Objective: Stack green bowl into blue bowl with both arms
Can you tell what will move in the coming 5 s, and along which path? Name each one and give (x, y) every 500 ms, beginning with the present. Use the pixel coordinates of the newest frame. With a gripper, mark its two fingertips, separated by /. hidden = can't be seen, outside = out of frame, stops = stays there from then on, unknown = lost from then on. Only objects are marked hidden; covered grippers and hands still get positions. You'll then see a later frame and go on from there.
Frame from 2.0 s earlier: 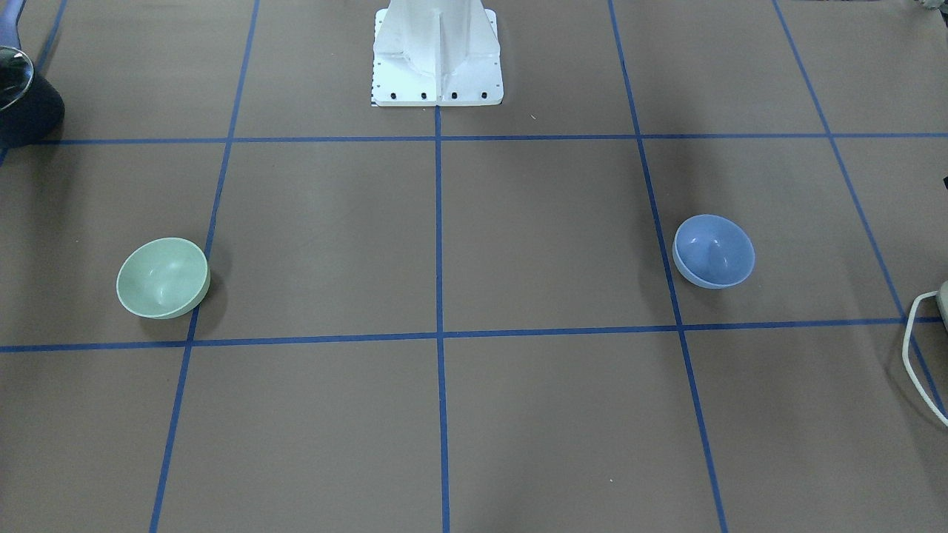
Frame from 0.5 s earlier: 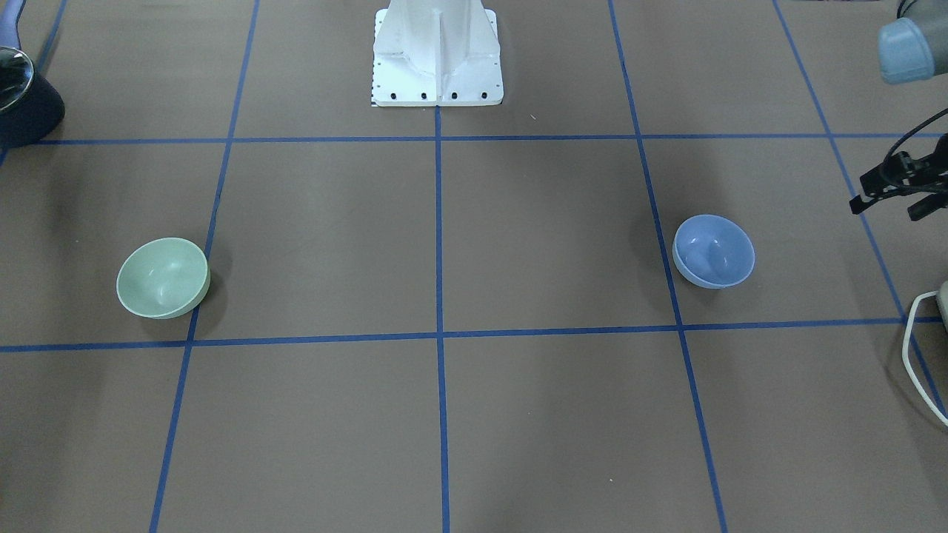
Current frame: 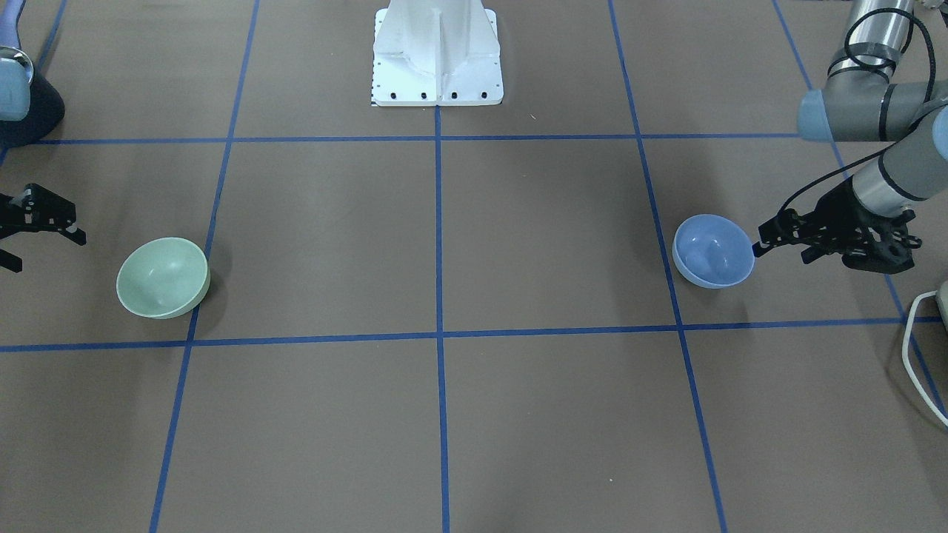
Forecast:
green bowl: (163, 278) (163, 278) (163, 278) (163, 278) (163, 278) (163, 276) (164, 269) (203, 264) (243, 259) (283, 254) (317, 242)
blue bowl: (714, 252) (714, 252) (713, 252) (712, 252) (710, 252) (707, 253) (699, 257) (616, 253) (533, 248) (452, 243) (446, 245)
robot's left gripper: (804, 261)/(758, 254) (786, 260)/(741, 254) (771, 258)/(731, 252) (764, 260)/(729, 254) (756, 262)/(728, 257) (741, 262)/(736, 261) (730, 265)/(728, 264) (685, 266)/(682, 266) (568, 260)/(566, 260) (488, 244)/(486, 244) (454, 240)/(452, 241)
robot's right gripper: (82, 246)/(22, 271) (103, 256)/(53, 280) (128, 266)/(82, 290) (142, 268)/(102, 290) (150, 281)/(114, 301) (142, 292)/(125, 301) (135, 296)/(133, 298) (136, 308)/(133, 309) (182, 308)/(179, 309) (246, 280)/(244, 281) (292, 257)/(289, 258)

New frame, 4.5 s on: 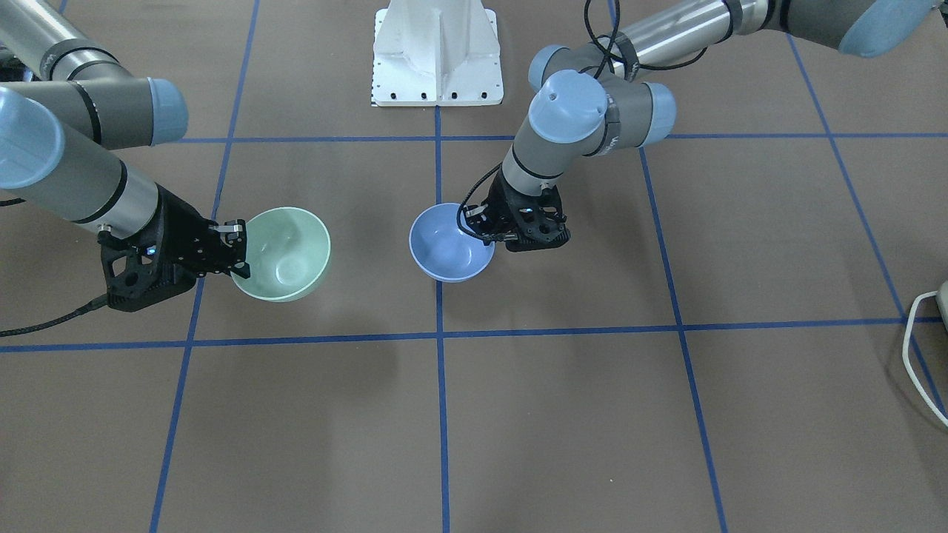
green bowl: (281, 255) (316, 242) (351, 230) (385, 218) (404, 223) (418, 227) (431, 229) (434, 233) (434, 238) stops
robot's left gripper: (490, 244)/(488, 244) (455, 241)/(453, 241) (459, 243)/(457, 244) (475, 253)/(465, 253) (539, 257)/(492, 257) (586, 264)/(537, 262) (607, 271)/(558, 271) stops
robot's right gripper: (245, 281)/(242, 282) (291, 257)/(288, 258) (323, 247)/(320, 248) (346, 242)/(344, 243) (363, 242)/(360, 243) (383, 252)/(380, 253) (400, 253)/(397, 254) (401, 258)/(399, 260) stops

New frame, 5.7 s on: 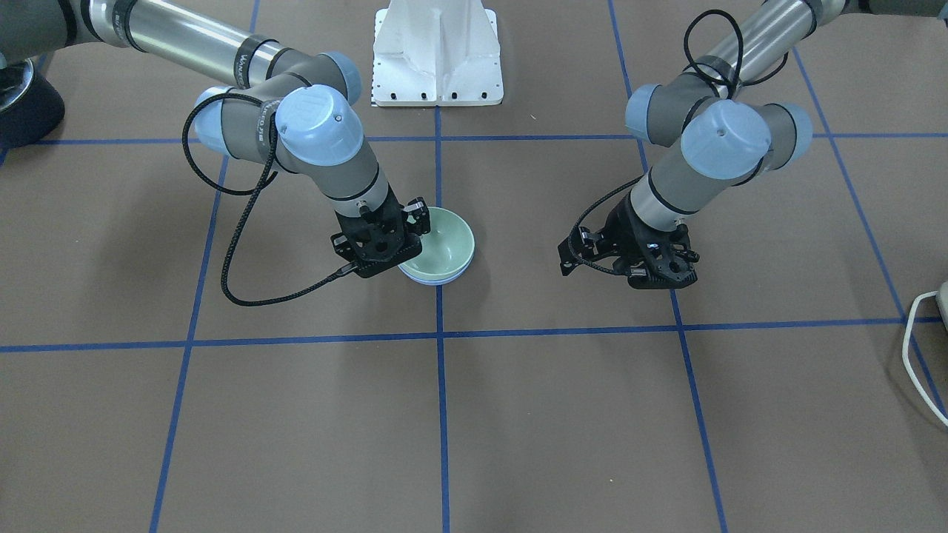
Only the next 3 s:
robot's left gripper: (612, 273)/(563, 273) (640, 277)/(590, 274) (742, 285)/(688, 269) (840, 265)/(785, 248) (918, 231)/(864, 218) outside/(899, 202) outside/(935, 190)
robot's right gripper: (417, 255)/(381, 272) (350, 269)/(292, 289) (215, 315)/(145, 327) (81, 327)/(3, 335) outside outside outside

